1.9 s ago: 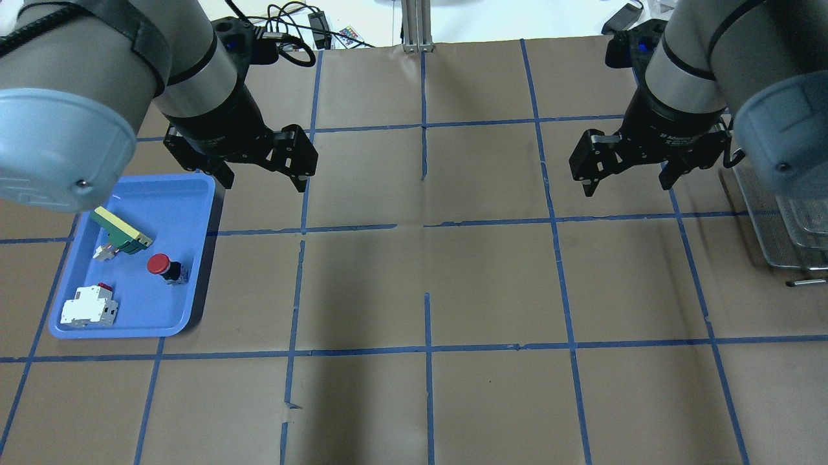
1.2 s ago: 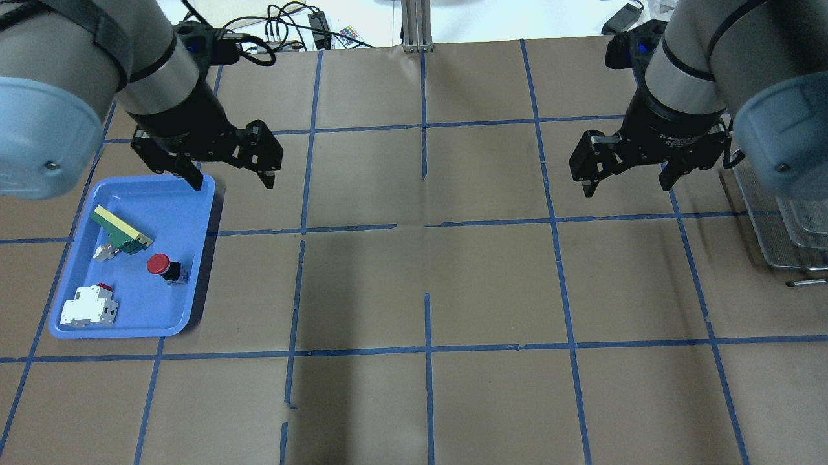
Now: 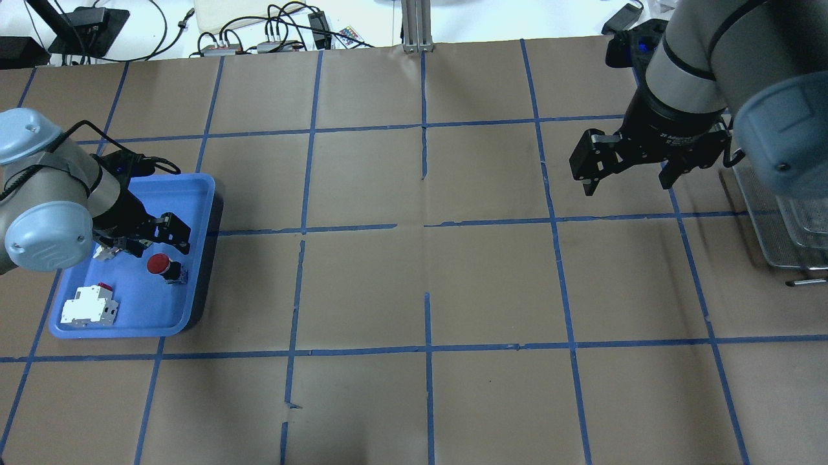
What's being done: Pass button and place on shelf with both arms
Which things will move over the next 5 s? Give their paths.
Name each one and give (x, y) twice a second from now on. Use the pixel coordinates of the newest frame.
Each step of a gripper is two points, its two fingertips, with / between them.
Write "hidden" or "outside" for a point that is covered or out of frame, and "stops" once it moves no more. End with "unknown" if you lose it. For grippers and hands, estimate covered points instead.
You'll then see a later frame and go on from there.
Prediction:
red push button: (166, 269) (165, 265) (164, 260) (239, 236) (388, 191) (447, 160) (490, 145) (495, 144) (495, 144) (508, 151) (516, 153)
robot's left gripper: (137, 257)/(180, 254) (148, 269)/(179, 267) (153, 259)/(172, 259) (257, 224)/(271, 222) (385, 194)/(398, 189) (462, 153)/(475, 145) (484, 151)/(497, 140) (484, 150)/(497, 138) (485, 151)/(498, 139) (498, 158)/(513, 146) (506, 160)/(522, 147)
robot's right gripper: (589, 191)/(659, 185) (588, 186)/(658, 181) (589, 192)/(653, 174) (581, 199)/(630, 165) (579, 193)/(608, 147) (588, 182)/(607, 137) (581, 181)/(593, 129) (580, 181)/(592, 121) (566, 191)/(567, 124) (537, 190)/(538, 125) (528, 187)/(532, 123)

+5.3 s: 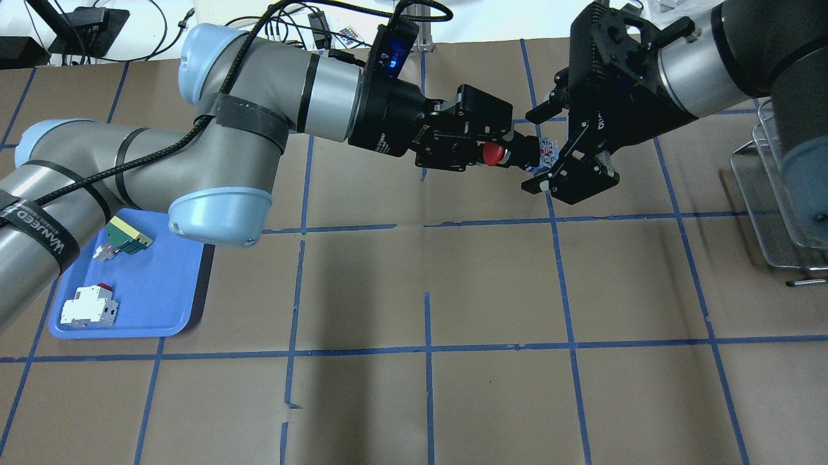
red push button: (520, 154) (522, 152) (526, 148) (538, 144) (608, 129) (706, 136) (766, 147) (813, 158) stops
robot's left gripper: (510, 162)/(526, 150) (512, 162)/(528, 149) (508, 162)/(530, 143) (474, 162)/(517, 128) (363, 174)/(421, 151) (238, 178)/(304, 179) (208, 164)/(275, 170) stops
robot's right gripper: (524, 186)/(528, 125) (522, 177)/(524, 142) (528, 176)/(530, 147) (537, 173)/(539, 145) (616, 156)/(626, 136) (698, 161)/(720, 154) (770, 181)/(798, 183) (810, 173)/outside (811, 169)/outside (803, 168)/outside (799, 158)/outside

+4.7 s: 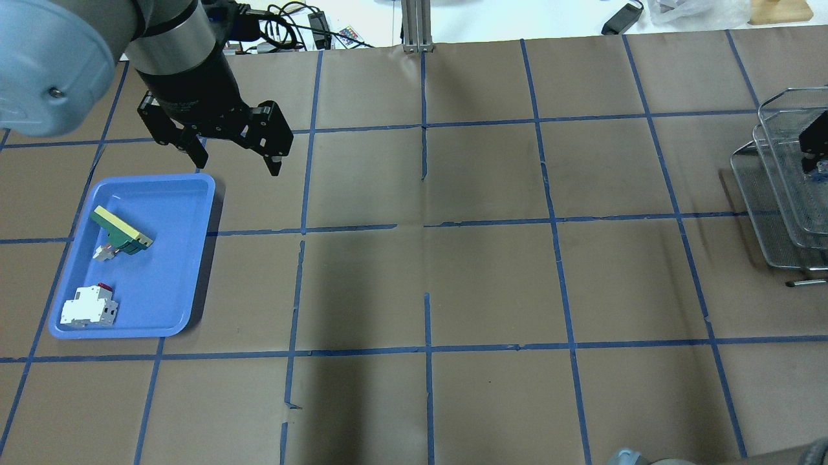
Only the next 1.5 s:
robot's right gripper: (809, 166)/outside (767, 152)/outside (647, 165)/(722, 181) (594, 192)/(669, 200)

